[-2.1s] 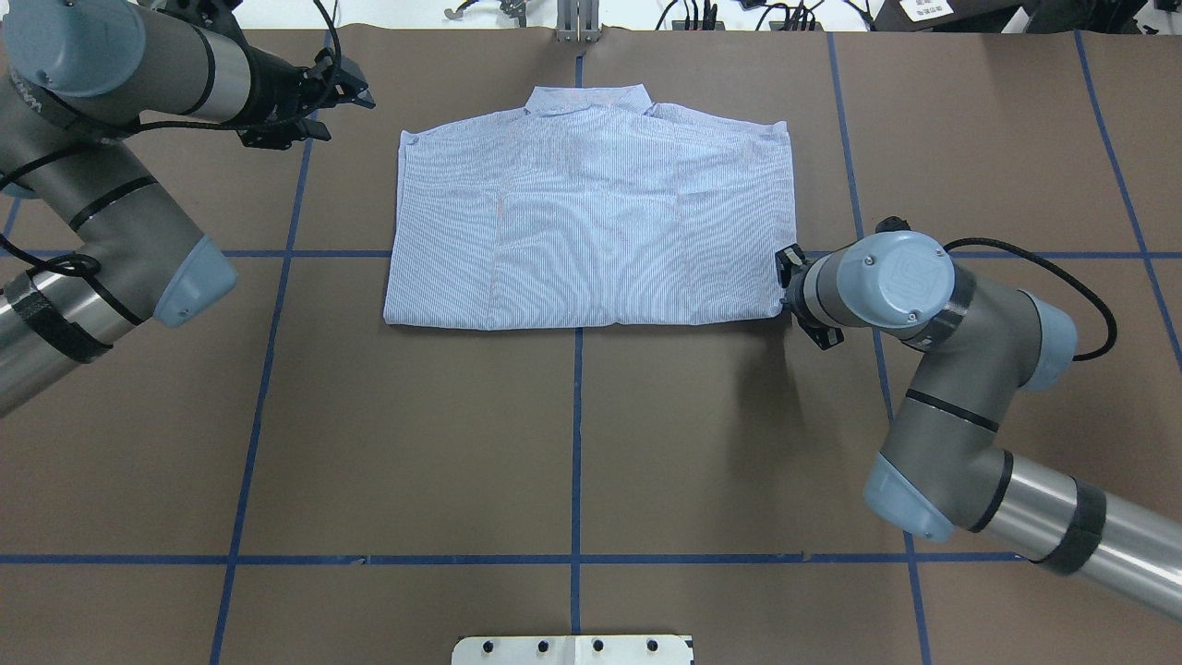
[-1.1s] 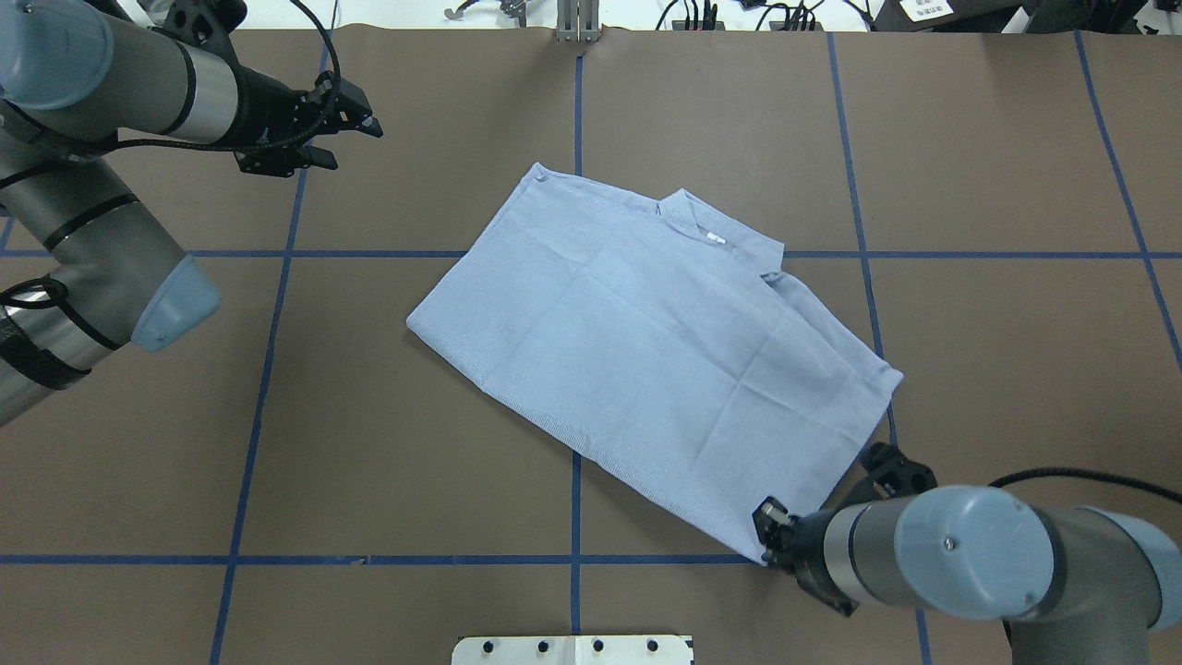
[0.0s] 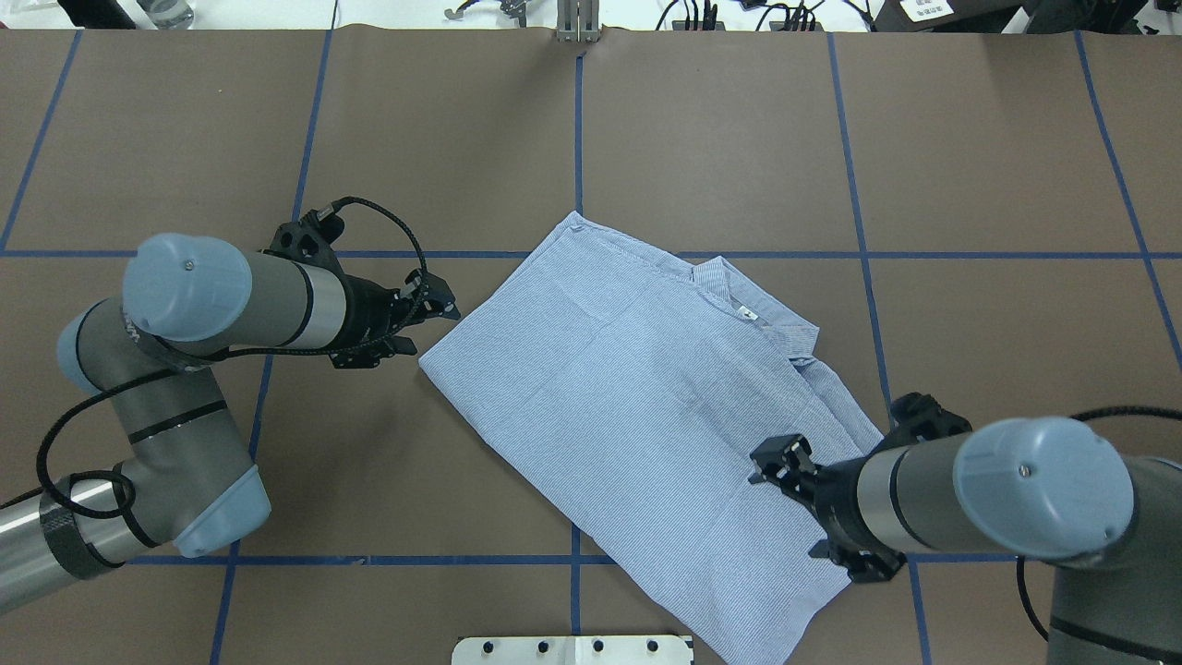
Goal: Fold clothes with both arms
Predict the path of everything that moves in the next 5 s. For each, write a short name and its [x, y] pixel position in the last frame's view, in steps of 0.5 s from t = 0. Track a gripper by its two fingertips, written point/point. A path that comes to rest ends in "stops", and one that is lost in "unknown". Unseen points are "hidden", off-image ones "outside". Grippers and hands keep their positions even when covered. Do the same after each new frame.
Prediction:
light blue shirt: [670, 429] [670, 429] [670, 429] [658, 422] [615, 388] [556, 338] stops
robot's left gripper: [419, 355]/[459, 325] [424, 375]/[459, 350] [430, 373]/[450, 359] [432, 356]/[432, 355] [404, 249]/[404, 249] [417, 153]/[417, 152] [404, 130]/[435, 116] [372, 144]/[409, 126] [345, 166]/[381, 144] [342, 173]/[380, 149] [343, 175]/[381, 151]
robot's right gripper: [750, 450]/[804, 517] [737, 400]/[788, 464] [737, 399]/[789, 462] [738, 398]/[788, 462] [738, 395]/[789, 458] [745, 378]/[794, 442] [702, 376]/[749, 437] [665, 435]/[705, 499] [655, 462]/[684, 533] [642, 463]/[666, 535] [643, 471]/[668, 541]

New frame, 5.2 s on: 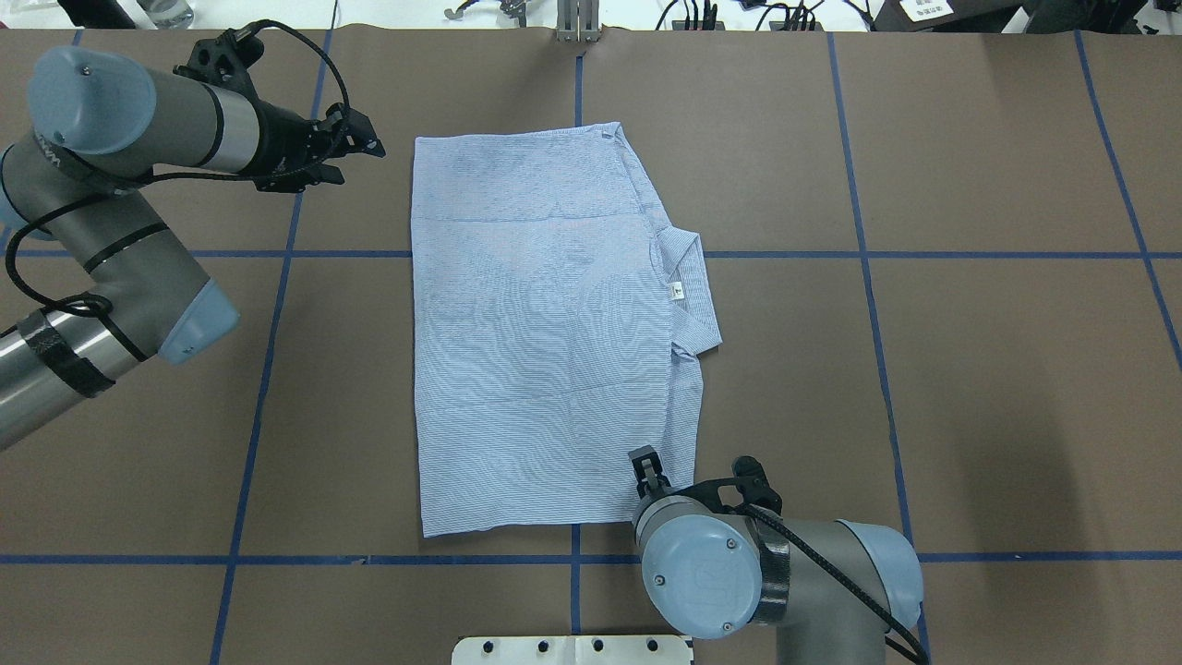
robot's left gripper: [344, 176]/[382, 151] [344, 176]/[382, 151] [343, 178]/[381, 153] [344, 181]/[381, 155] [378, 301]/[413, 268] [407, 463]/[439, 426] [413, 518]/[441, 480] [419, 522]/[439, 481] [428, 527]/[441, 486] [425, 556]/[440, 511] [420, 566]/[436, 522]
robot's right gripper: [645, 473]/[669, 541] [646, 475]/[669, 538] [641, 481]/[659, 530] [648, 502]/[648, 503] stops

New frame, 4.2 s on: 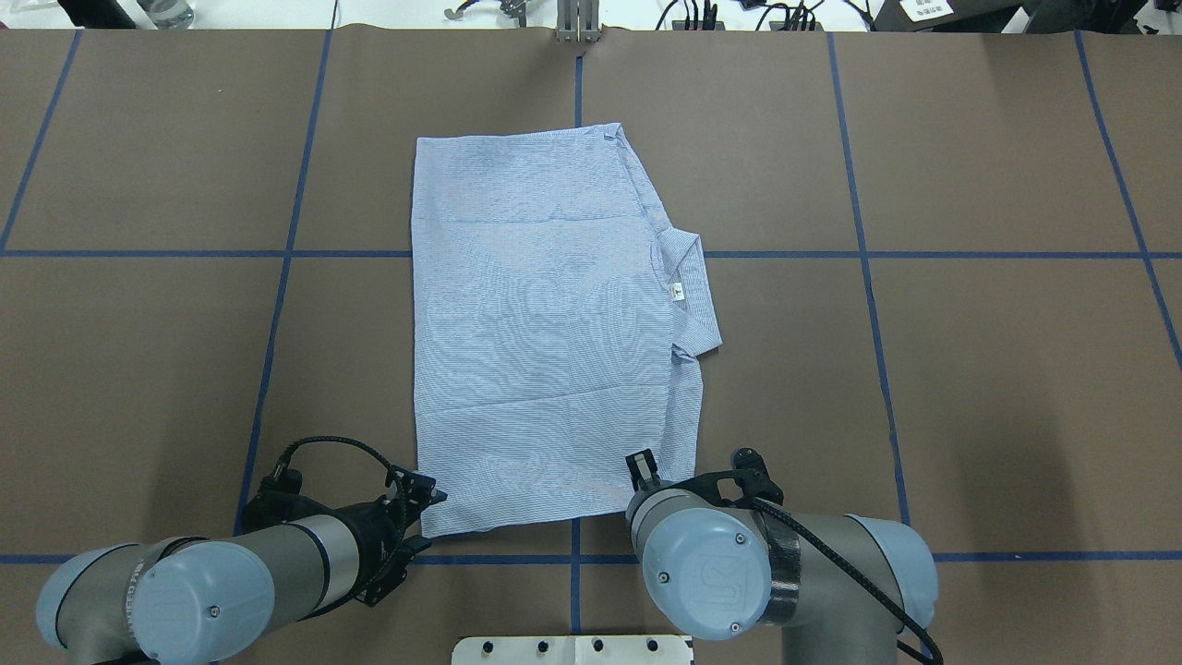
light blue shirt: [554, 332] [554, 332] [554, 332] [554, 332] [554, 332] [554, 332] [554, 332] [554, 332] [553, 324] [552, 309] [553, 282]
robot's left gripper: [427, 536]/[441, 494] [424, 563]/[439, 518] [419, 566]/[435, 522] [416, 559]/[431, 518] [420, 553]/[433, 514] [423, 547]/[433, 517] [426, 542]/[433, 520] [433, 527]/[434, 527] [440, 515]/[440, 515] [438, 474]/[438, 473] [444, 405]/[444, 405]
robot's right gripper: [647, 499]/[647, 501] [647, 498]/[647, 500] [647, 498]/[647, 500] [648, 497]/[648, 499] [647, 498]/[648, 499] [647, 498]/[648, 499] [649, 498]/[649, 500] [650, 498]/[650, 500] [648, 491]/[649, 493] [658, 442]/[659, 444] [671, 364]/[671, 366]

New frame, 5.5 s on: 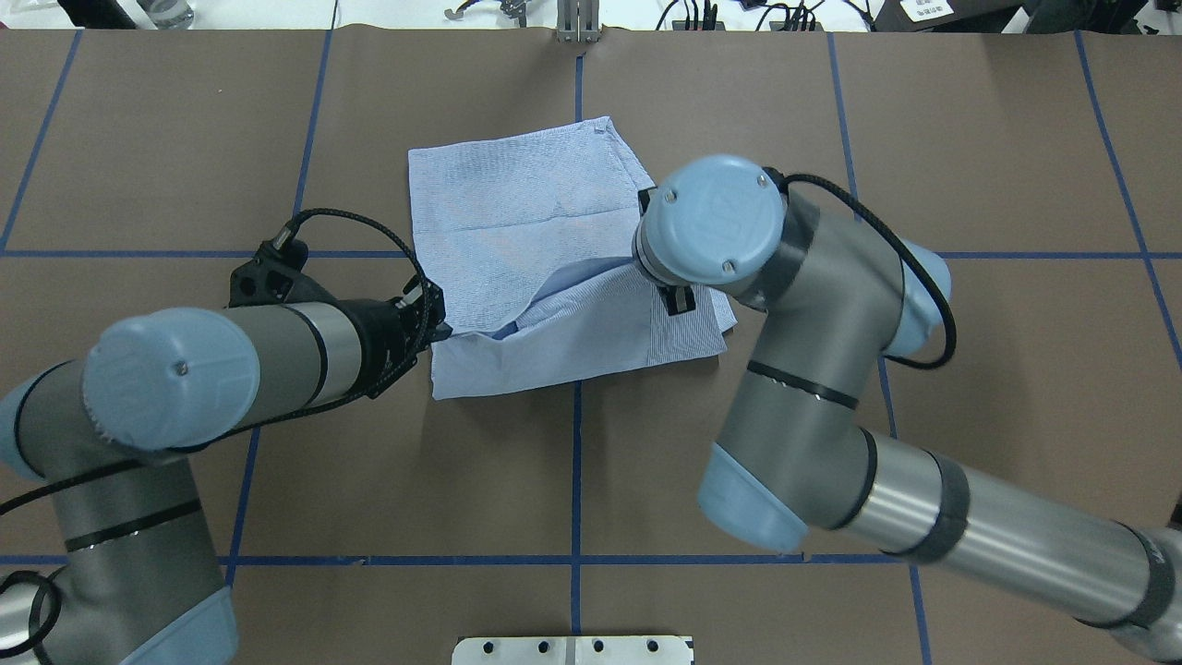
light blue shirt: [558, 262] [553, 245] [548, 227] [542, 208] [538, 193] [541, 174] stops
robot's left gripper: [443, 328]/[443, 328] [425, 235]/[425, 235] [422, 176]/[422, 175] [416, 133]/[417, 133] [417, 85]/[417, 84] [428, 81]/[428, 81] [426, 90]/[428, 87] [406, 96]/[430, 56] [357, 138]/[394, 108] [196, 192]/[244, 194] [9, 201]/[55, 227]
robot's right gripper: [655, 259]/[655, 261] [618, 152]/[619, 154] [603, 121]/[603, 123] [604, 121]/[604, 122] [605, 86]/[606, 88] [617, 88]/[617, 90] [616, 70]/[621, 91] [609, 43]/[623, 99] [687, 98]/[724, 157] [877, 168]/[940, 206] [1113, 255]/outside

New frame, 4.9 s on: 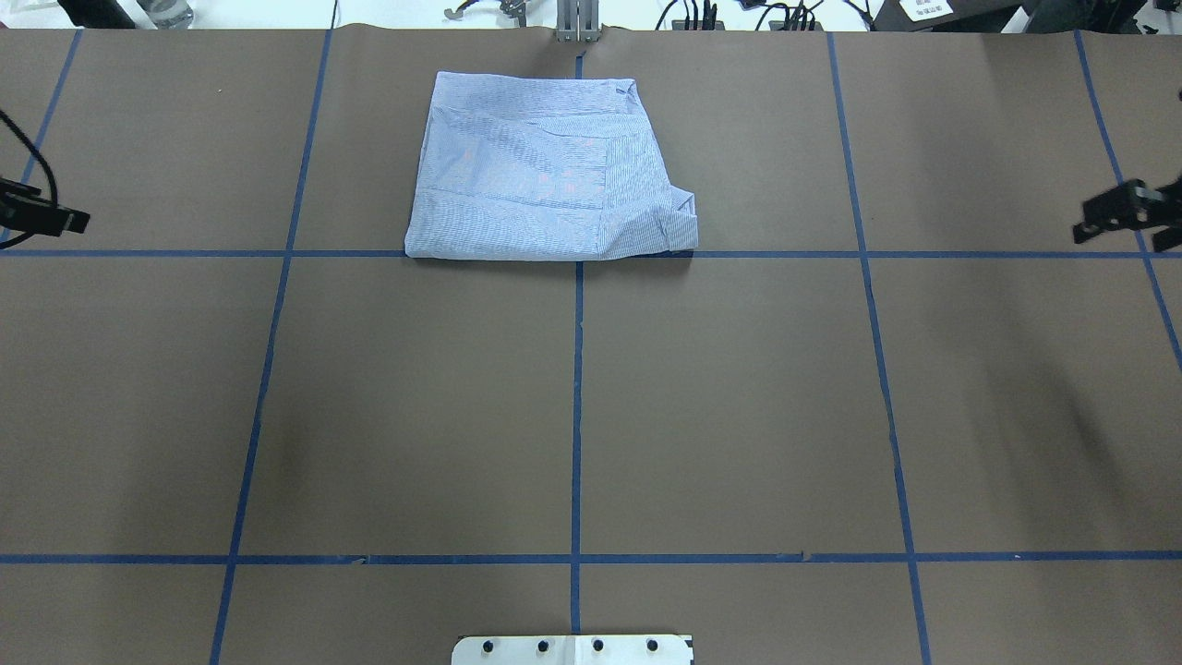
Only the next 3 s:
robot's left gripper: [42, 199]/[88, 222] outside outside outside outside outside outside
robot's right gripper: [1068, 234]/[1142, 242] outside outside outside outside outside outside

